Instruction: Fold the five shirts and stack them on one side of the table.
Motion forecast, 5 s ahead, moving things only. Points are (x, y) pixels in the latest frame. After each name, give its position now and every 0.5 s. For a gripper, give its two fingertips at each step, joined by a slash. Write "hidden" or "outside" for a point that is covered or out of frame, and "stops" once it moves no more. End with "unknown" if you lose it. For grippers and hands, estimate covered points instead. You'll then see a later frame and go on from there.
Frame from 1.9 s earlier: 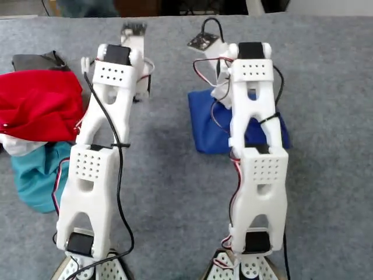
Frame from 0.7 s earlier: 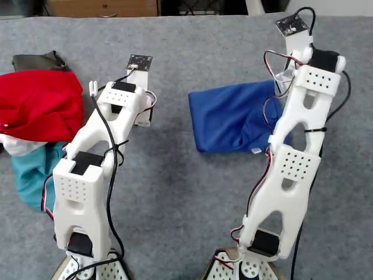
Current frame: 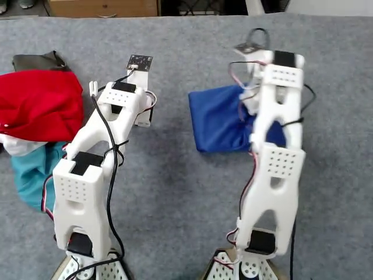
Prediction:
blue folded shirt: (238, 119) (238, 119) (238, 119) (238, 120) (238, 120) (238, 120) (238, 120) (238, 119) (235, 112) (250, 113) (270, 117)
left gripper: (135, 123)/(141, 123) (135, 123)/(141, 123) (162, 101)/(168, 103) (190, 107)/(196, 108) (194, 93)/(200, 94) (168, 86)/(174, 88) (147, 82)/(153, 84) (139, 84)/(145, 85) (123, 80)/(130, 81) (83, 83)/(89, 79) (37, 89)/(42, 78)
right gripper: (252, 114)/(257, 110) (295, 137)/(300, 134) (294, 131)/(299, 128) (284, 137)/(288, 134) (295, 136)/(300, 132) (276, 129)/(285, 117) (261, 123)/(273, 106) (262, 121)/(267, 114) (261, 110)/(265, 105) (281, 104)/(286, 99) (307, 99)/(312, 95)

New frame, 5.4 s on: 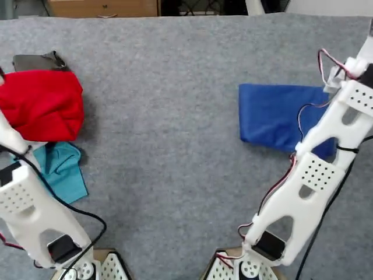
red shirt: (36, 106) (40, 107) (75, 119) (133, 151) (152, 176) (155, 177) (185, 173) (195, 175) (193, 177) (182, 167) (167, 151)
white shirt: (24, 127) (26, 128) (43, 133) (73, 137) (84, 134) (85, 134) (84, 135) (76, 132) (48, 122) (32, 119) (33, 121)
left gripper: (0, 93)/(5, 77) (13, 93)/(19, 90) (65, 97)/(72, 97) (117, 131)/(136, 141) (70, 157)/(97, 164) (8, 181)/(20, 167) (48, 154)/(69, 145) (65, 139)/(79, 135) (26, 132)/(29, 128) (0, 129)/(1, 122) (0, 131)/(3, 118)
right gripper: (327, 96)/(333, 91) (326, 82)/(339, 67) (318, 90)/(331, 74) (285, 96)/(299, 79) (213, 113)/(225, 96) (153, 146)/(161, 133) (196, 134)/(202, 127) (200, 141)/(206, 136) (190, 146)/(196, 141) (184, 134)/(190, 128) (174, 117)/(181, 111)

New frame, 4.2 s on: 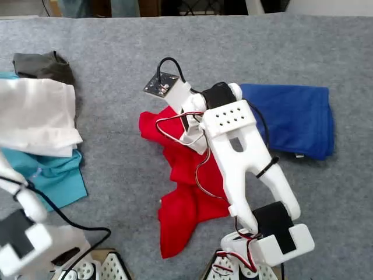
red shirt: (192, 177) (176, 161) (161, 145) (173, 150) (188, 155) (190, 155) (191, 155) (191, 155) (191, 155) (178, 143) (142, 118)
left gripper: (0, 128)/(0, 124) (0, 130)/(2, 120) (0, 132)/(4, 116) (0, 135)/(7, 117) (47, 133)/(75, 126) (110, 148)/(137, 148) (96, 156)/(123, 154) (56, 165)/(81, 155) (34, 178)/(59, 164) (25, 189)/(49, 175) (16, 198)/(38, 182)
right gripper: (190, 144)/(196, 139) (180, 127)/(187, 121) (171, 110)/(177, 104) (198, 115)/(203, 110) (223, 134)/(228, 129) (228, 142)/(236, 130) (231, 119)/(243, 103) (206, 124)/(214, 106) (176, 163)/(179, 143) (155, 152)/(157, 138) (122, 105)/(127, 99)

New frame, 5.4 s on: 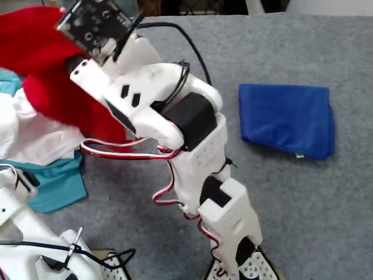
red shirt: (67, 75) (152, 123) (163, 143) (169, 152) (166, 149) (170, 150) (194, 152) (201, 156) stops
left gripper: (15, 198)/(37, 183) (15, 198)/(37, 183) (48, 169)/(73, 154) (92, 133)/(118, 126) (68, 123)/(92, 116) (60, 137)/(81, 125) (64, 145)/(84, 130) (67, 147)/(86, 132) (69, 146)/(89, 132) stops
right gripper: (69, 66)/(76, 60) (188, 79)/(194, 74) (227, 138)/(233, 132) (232, 179)/(237, 173) (229, 162)/(235, 157) (241, 160)/(247, 154) (269, 149)/(275, 144) (256, 158)/(265, 152) (225, 186)/(236, 169) (189, 165)/(204, 148) (182, 148)/(196, 133)

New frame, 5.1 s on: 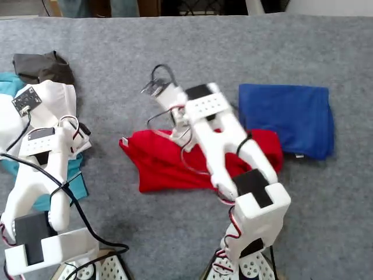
red shirt: (202, 159) (202, 158) (203, 157) (201, 154) (190, 141) (170, 118) (175, 137) (176, 144) (178, 143) stops
left gripper: (70, 145)/(89, 132) (70, 146)/(89, 133) (70, 146)/(89, 133) (70, 146)/(89, 134) (65, 146)/(85, 133) (54, 146)/(73, 132) (43, 148)/(62, 132) (49, 149)/(68, 133) (81, 141)/(102, 129) (120, 139)/(145, 132) (119, 148)/(126, 147)
right gripper: (182, 145)/(195, 131) (182, 143)/(192, 131) (182, 140)/(189, 132) (183, 130)/(188, 124) (177, 106)/(183, 100) (156, 79)/(167, 72) (176, 80)/(184, 76) (204, 102)/(210, 100) (218, 102)/(226, 99) (222, 105)/(235, 97) (232, 88)/(249, 76)

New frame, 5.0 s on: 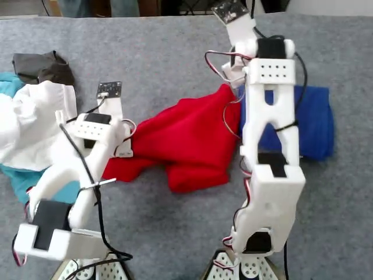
red shirt: (180, 141) (168, 139) (165, 141) (170, 159) (177, 176) (177, 176) (177, 176) (177, 176) (177, 176) (177, 174) (178, 171)
left gripper: (119, 148)/(126, 147) (92, 148)/(99, 148) (80, 143)/(89, 136) (71, 148)/(90, 134) (65, 149)/(85, 135) (66, 149)/(85, 135) (66, 149)/(86, 135) (68, 150)/(88, 137) stops
right gripper: (232, 88)/(249, 76) (206, 129)/(220, 113) (195, 166)/(205, 151) (210, 181)/(216, 176) (227, 187)/(233, 181) (222, 154)/(233, 143) (217, 121)/(233, 104) (197, 109)/(210, 94) (197, 118)/(208, 106) (199, 115)/(208, 106) (202, 111)/(208, 106)

